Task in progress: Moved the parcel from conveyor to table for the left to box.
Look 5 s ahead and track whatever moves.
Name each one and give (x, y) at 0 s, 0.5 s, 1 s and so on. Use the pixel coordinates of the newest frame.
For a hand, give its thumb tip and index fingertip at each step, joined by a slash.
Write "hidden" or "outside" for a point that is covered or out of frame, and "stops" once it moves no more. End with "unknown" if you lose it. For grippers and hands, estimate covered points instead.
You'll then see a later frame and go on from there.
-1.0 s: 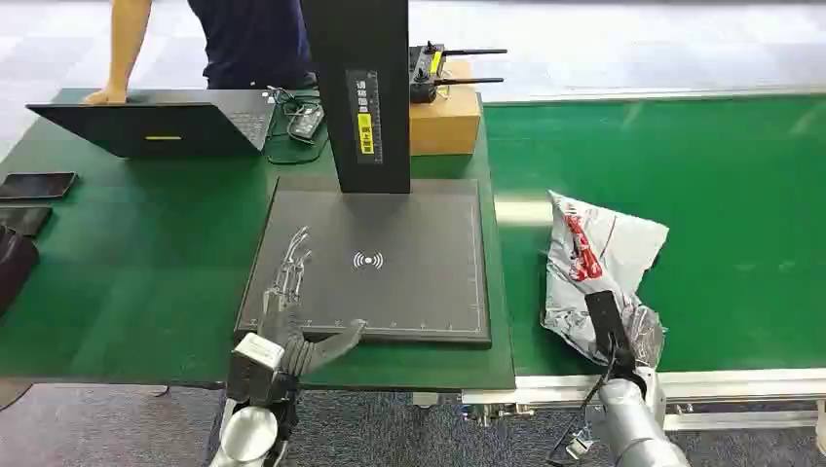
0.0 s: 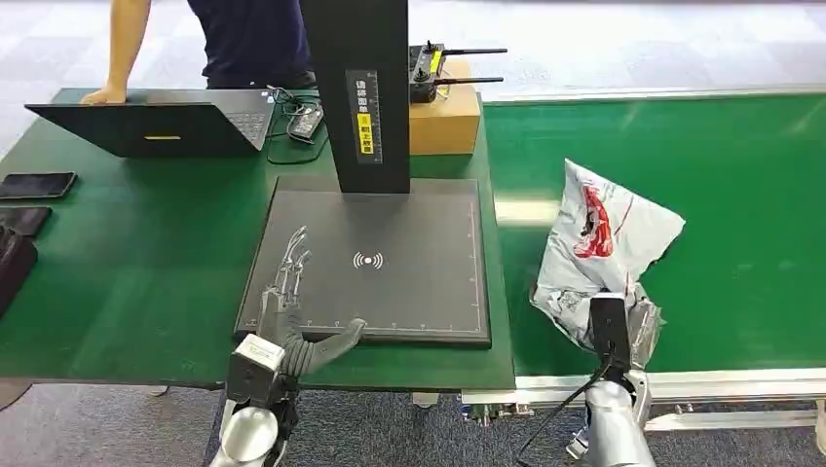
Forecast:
white plastic parcel with red print: (601, 258) (422, 232) (372, 226) (381, 244) (376, 258) (374, 264) stops
left robot hand: (363, 323)/(306, 227) (361, 324)/(305, 228) (370, 326)/(316, 231) (379, 326)/(328, 232) (385, 325)/(338, 228) (377, 330)/(327, 237) (371, 330)/(320, 237) (376, 316)/(333, 224) (386, 296)/(360, 203) (403, 297)/(429, 223) (408, 313)/(436, 259)
right robot hand: (603, 285)/(632, 284) (471, 280)/(493, 254) (419, 262)/(440, 231) (418, 273)/(440, 216) (395, 317)/(408, 239) (404, 336)/(427, 252) (440, 325)/(490, 239) (459, 323)/(523, 234) (464, 333)/(527, 239) (470, 333)/(533, 239) (474, 337)/(536, 245)

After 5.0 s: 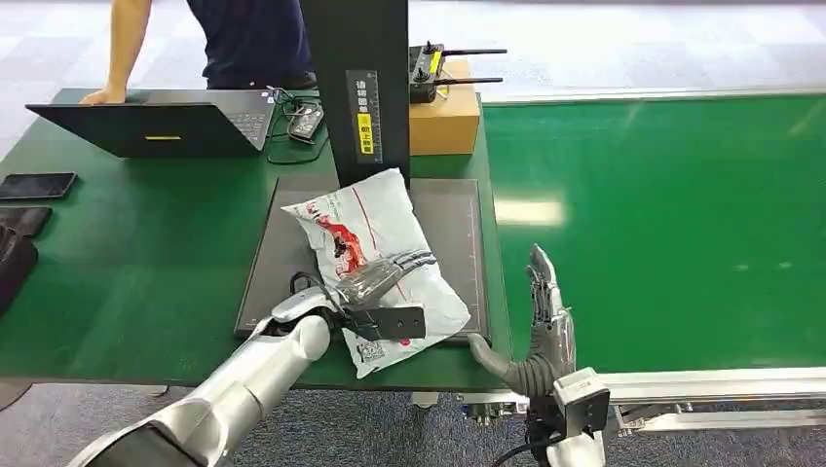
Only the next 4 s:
white plastic parcel with red print: (376, 270) (372, 263) (355, 263) (356, 254) (248, 191) (127, 185) (97, 245) (85, 273) (85, 275)
left robot hand: (408, 313)/(436, 259) (401, 313)/(422, 270) (394, 304)/(404, 270) (398, 280)/(404, 249) (288, 196)/(281, 165) (176, 163)/(148, 126) (145, 191)/(96, 133) (218, 213)/(164, 138) (308, 276)/(267, 195)
right robot hand: (474, 337)/(536, 245) (469, 346)/(529, 253) (467, 347)/(525, 257) (465, 334)/(520, 243) (464, 340)/(520, 251) (464, 342)/(518, 255) (458, 336)/(509, 250) (459, 334)/(512, 252) (468, 338)/(524, 259)
human hand on the left: (116, 103)/(81, 102) (116, 103)/(83, 102) (114, 105)/(79, 102) (112, 105)/(77, 102) (110, 104)/(76, 102) (109, 103)/(75, 101) (109, 102)/(76, 100) (161, 92)/(141, 100) (206, 89)/(196, 101)
human hand on the right: outside outside (210, 1)/(199, 1) (206, 1)/(191, 4) (228, 30)/(216, 27) outside outside outside outside

